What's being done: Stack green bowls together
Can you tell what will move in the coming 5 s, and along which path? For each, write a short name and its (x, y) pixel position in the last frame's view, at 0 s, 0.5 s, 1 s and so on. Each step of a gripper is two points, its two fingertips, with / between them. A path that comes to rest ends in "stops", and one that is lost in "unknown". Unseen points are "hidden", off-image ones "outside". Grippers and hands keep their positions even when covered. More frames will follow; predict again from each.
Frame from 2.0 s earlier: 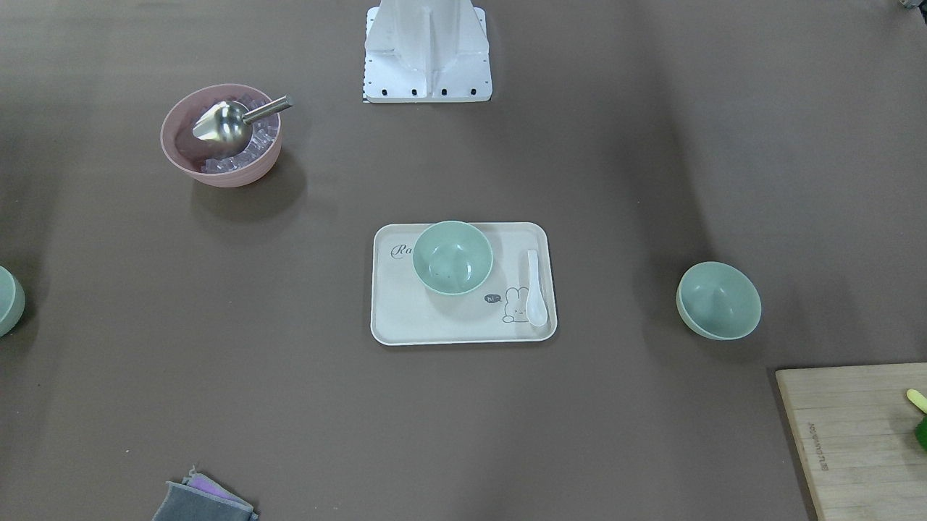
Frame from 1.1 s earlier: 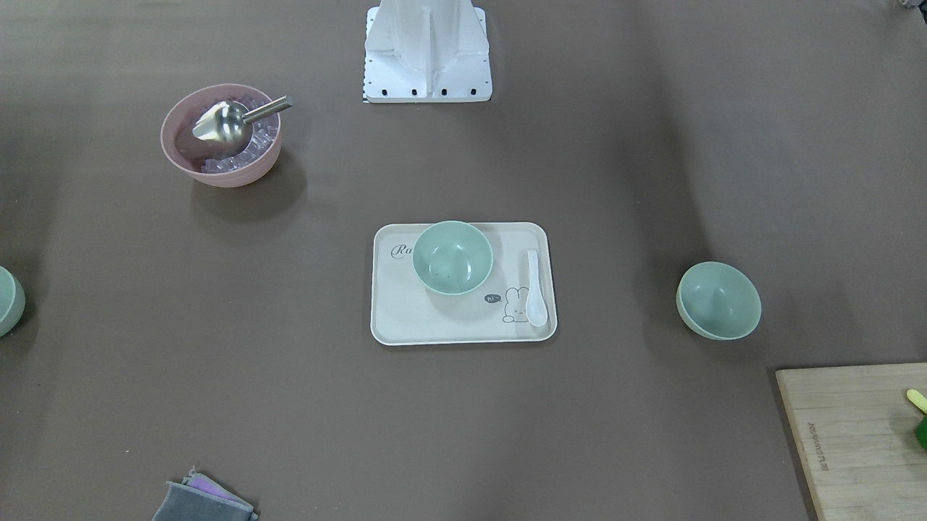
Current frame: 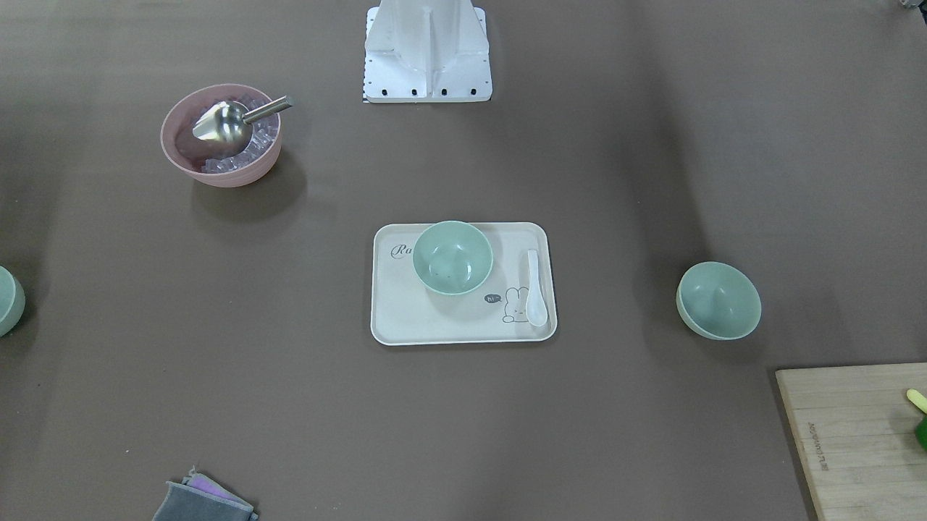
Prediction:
green bowl: (0, 302) (0, 302) (0, 302) (0, 302) (0, 302) (0, 302) (0, 302) (0, 302) (0, 302) (7, 311) (20, 325)
robot's left gripper: outside outside outside outside outside outside/(894, 191) (868, 214)/(822, 214) (848, 223)/(802, 222) (844, 224)/(798, 224) (825, 225)/(780, 227) (777, 235)/(732, 237)

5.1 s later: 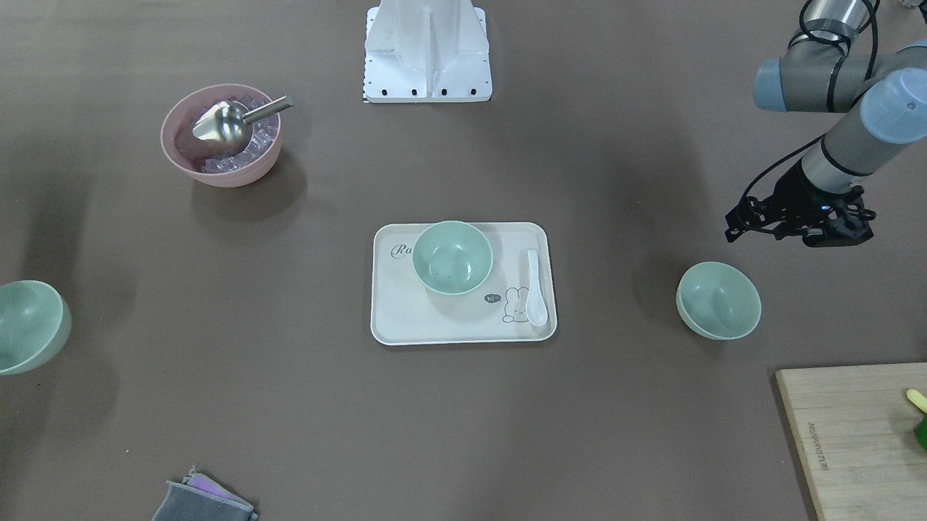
green bowl: (22, 327) (126, 312) (207, 289) (284, 265) (354, 242) (403, 228) (429, 232) (450, 236) (455, 241) (454, 245) (453, 249)
green bowl: (718, 301) (718, 301) (718, 301) (718, 301) (714, 300) (699, 294) (683, 282) (668, 270) (650, 259) (591, 254) (532, 250)
robot's left gripper: (773, 237)/(729, 239) (759, 257)/(717, 259) (763, 272)/(723, 275) (764, 285)/(729, 289) (749, 291)/(735, 292) (731, 293)/(729, 293) (718, 286)/(716, 286) (700, 267)/(698, 267) (689, 256)/(687, 256) (666, 246)/(665, 246) (584, 243)/(582, 243)
robot's right gripper: outside (87, 316)/(84, 317) (200, 293)/(198, 293) (267, 268)/(264, 268) (323, 247)/(321, 247) (375, 230)/(373, 230) (406, 227)/(404, 227) (416, 240)/(414, 240) (421, 243)/(417, 243) (432, 235)/(398, 235) (329, 253)/(279, 251)

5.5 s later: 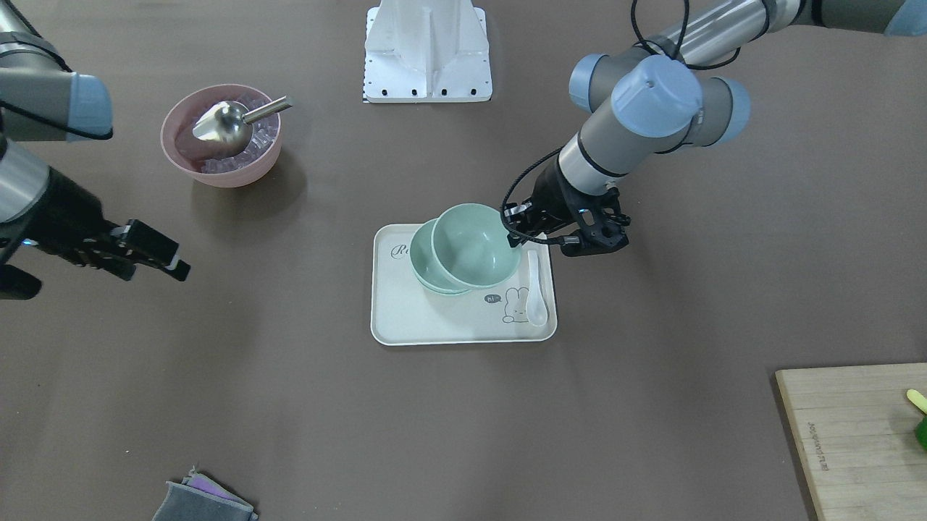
green bowl: (475, 246) (460, 239) (446, 234) (452, 247) stops
robot's left gripper: (507, 244)/(504, 244) (490, 237)/(488, 237) (484, 232)/(482, 232) (503, 229)/(468, 229) (580, 240)/(532, 240) (752, 272)/(700, 257) outside/(873, 232) outside outside stops
robot's right gripper: (165, 278)/(115, 279) (104, 288)/(52, 290) (79, 289)/(26, 292) (77, 289)/(24, 292) (41, 301)/outside outside outside outside outside outside outside

